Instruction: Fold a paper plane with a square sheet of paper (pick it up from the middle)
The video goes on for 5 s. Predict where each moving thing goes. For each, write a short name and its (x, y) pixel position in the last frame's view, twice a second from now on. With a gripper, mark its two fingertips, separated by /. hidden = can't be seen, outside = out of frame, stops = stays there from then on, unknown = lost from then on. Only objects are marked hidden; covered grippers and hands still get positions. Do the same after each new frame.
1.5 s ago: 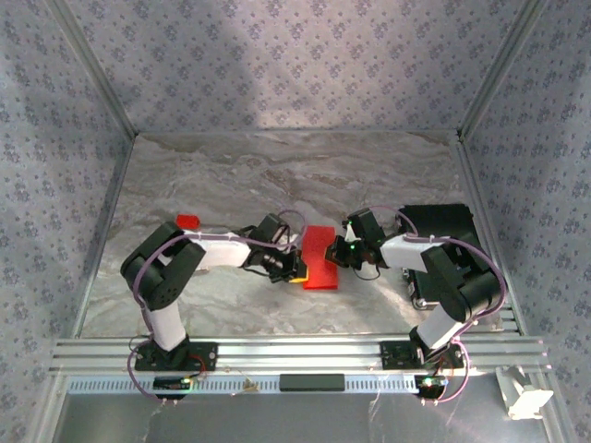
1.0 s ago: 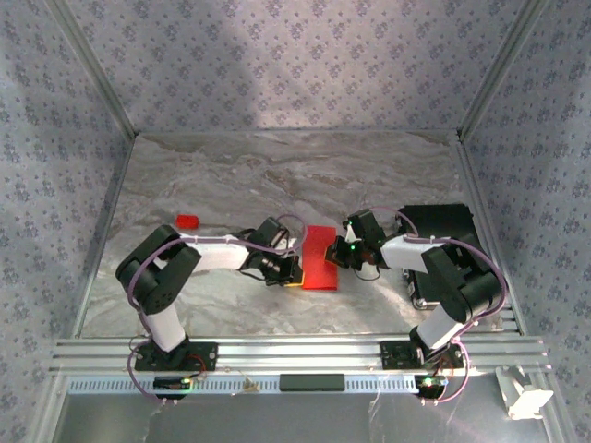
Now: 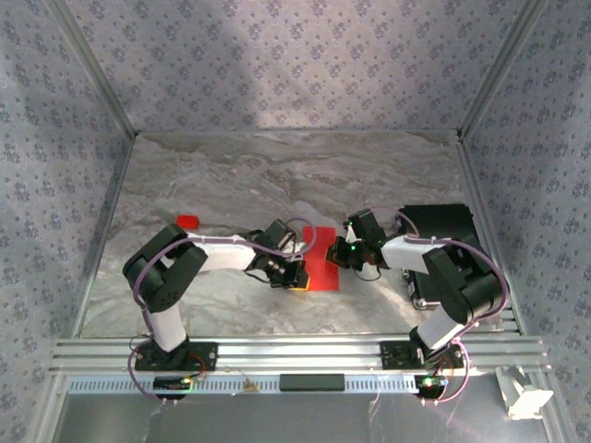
robot's left gripper: (306, 288)/(306, 288) (299, 288)/(300, 288) (312, 261)/(313, 261) (310, 278)/(310, 278) (310, 268)/(311, 267) (310, 263)/(311, 263) (313, 250)/(314, 249) (310, 251)/(311, 250) (311, 252)/(312, 252) (310, 259)/(311, 259) (312, 249)/(313, 249)

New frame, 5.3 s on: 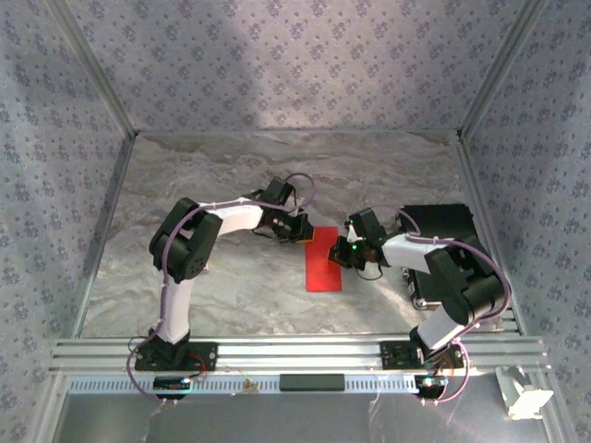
robot's left gripper: (312, 240)/(313, 240) (310, 242)/(311, 242) (308, 239)/(311, 238) (316, 227)/(319, 226) (313, 237)/(314, 236) stops
robot's right gripper: (330, 259)/(331, 259) (330, 259)/(332, 259) (341, 260)/(349, 263) (342, 271)/(350, 275) (335, 279)/(346, 285) (334, 280)/(344, 286) (333, 280)/(342, 286) (333, 280)/(343, 286) (331, 278)/(340, 284) (326, 270)/(335, 276) (326, 263)/(334, 270)

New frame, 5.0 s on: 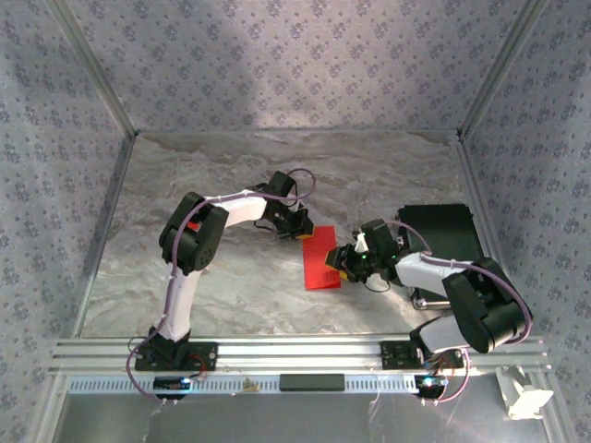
red folded paper: (320, 258) (317, 255) (314, 253) stops
robot's left gripper: (311, 236)/(312, 236) (311, 236)/(312, 236) (308, 234)/(315, 231) (286, 223)/(301, 220) (288, 241)/(302, 240) (306, 263)/(322, 274) (312, 266)/(328, 285) (313, 265)/(322, 278) (318, 273)/(318, 273) (322, 263)/(322, 263) (319, 263)/(319, 263)
robot's right gripper: (326, 263)/(333, 270) (324, 262)/(330, 267) (327, 263)/(329, 264) (315, 254)/(317, 256) (317, 248)/(320, 250) (316, 249)/(319, 251) (316, 248)/(319, 251) (316, 248)/(319, 251) (318, 245)/(321, 248) (346, 237)/(355, 244) (337, 258)/(339, 259)

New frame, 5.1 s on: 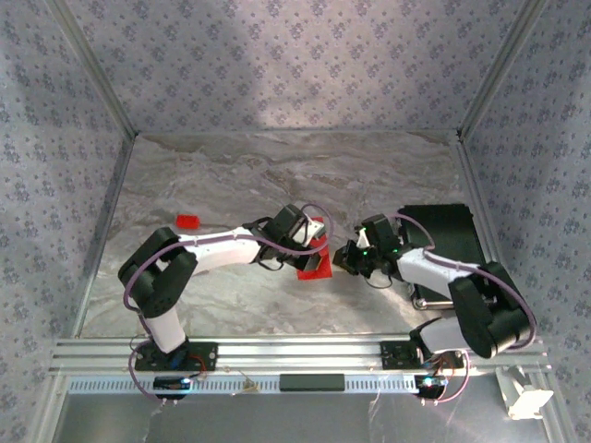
robot's left gripper: (318, 263)/(318, 263) (316, 263)/(318, 264) (318, 261)/(318, 261) (315, 259)/(315, 259) (317, 260)/(317, 260) (317, 260)/(317, 260) (307, 254)/(307, 254) stops

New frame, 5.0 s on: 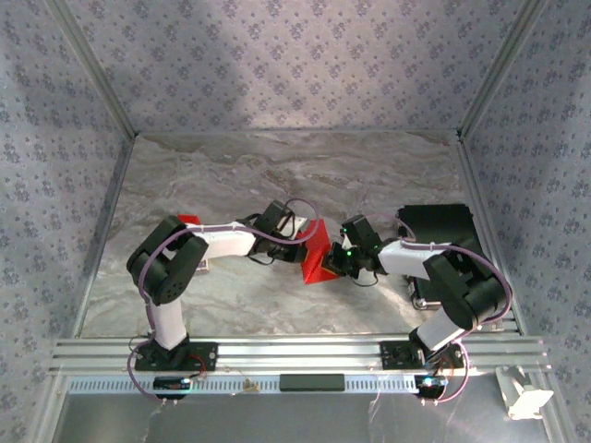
robot's right gripper: (323, 266)/(324, 266) (323, 266)/(324, 266) (323, 266)/(324, 266) (323, 266)/(324, 266) (323, 266)/(324, 266) (323, 266)/(325, 266) (323, 266)/(324, 266) (323, 265)/(325, 266) (323, 265)/(325, 266) (324, 265)/(326, 266) (317, 250)/(318, 251)

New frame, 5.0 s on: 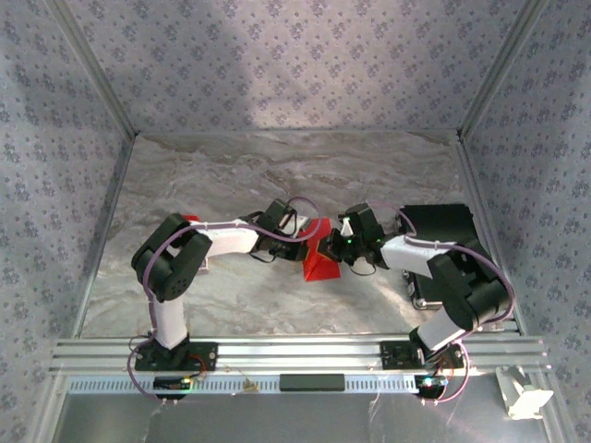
robot's right gripper: (317, 250)/(318, 250) (322, 251)/(323, 252) (328, 264)/(328, 265) (328, 264)/(329, 264) (328, 264)/(329, 264) (328, 264)/(329, 264) (328, 264)/(329, 264) (323, 256)/(324, 256) (312, 251)/(313, 251) (317, 258)/(317, 258) (321, 250)/(322, 250)

